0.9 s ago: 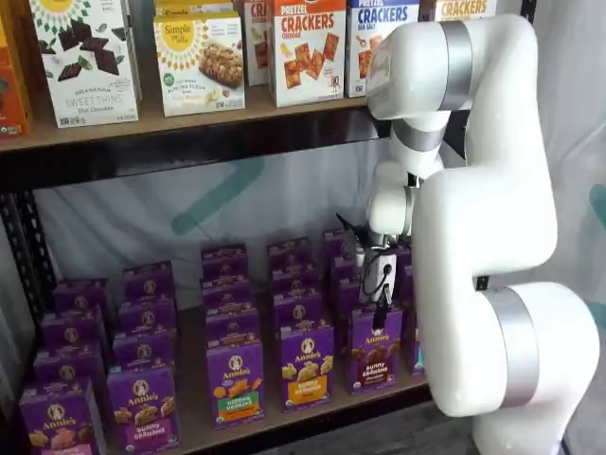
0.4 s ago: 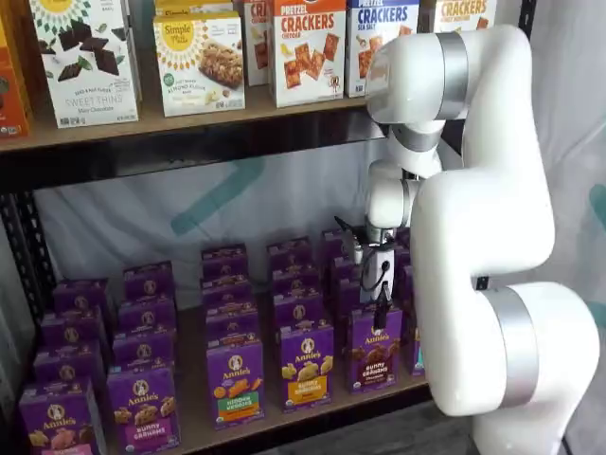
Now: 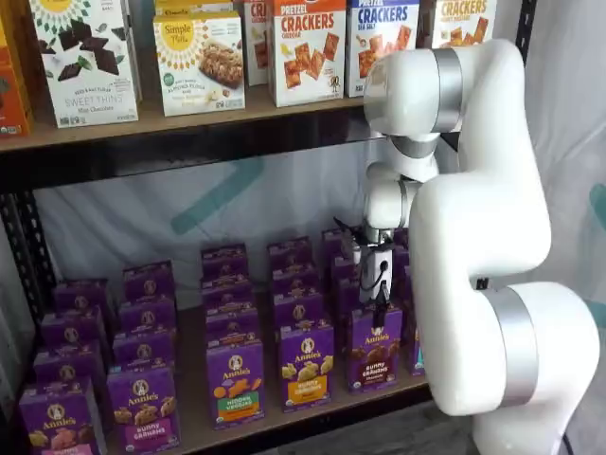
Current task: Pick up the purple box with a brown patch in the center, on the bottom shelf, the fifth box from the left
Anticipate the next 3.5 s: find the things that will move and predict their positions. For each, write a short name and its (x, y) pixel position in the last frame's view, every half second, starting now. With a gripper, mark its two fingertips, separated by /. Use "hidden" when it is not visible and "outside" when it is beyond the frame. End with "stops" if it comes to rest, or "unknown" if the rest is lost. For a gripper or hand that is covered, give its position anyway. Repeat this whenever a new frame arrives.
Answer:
purple chocolate Bunny Grahams box: (374, 350) (374, 350) (374, 350) (374, 350) (374, 350) (374, 351) (375, 353) (379, 364)
robot gripper: (378, 328)/(370, 308) (379, 337)/(370, 318) (378, 341)/(370, 321) (377, 343)/(371, 325) (376, 341)/(371, 329) (374, 339)/(371, 331) (374, 340)/(371, 332) (378, 351)/(375, 342)

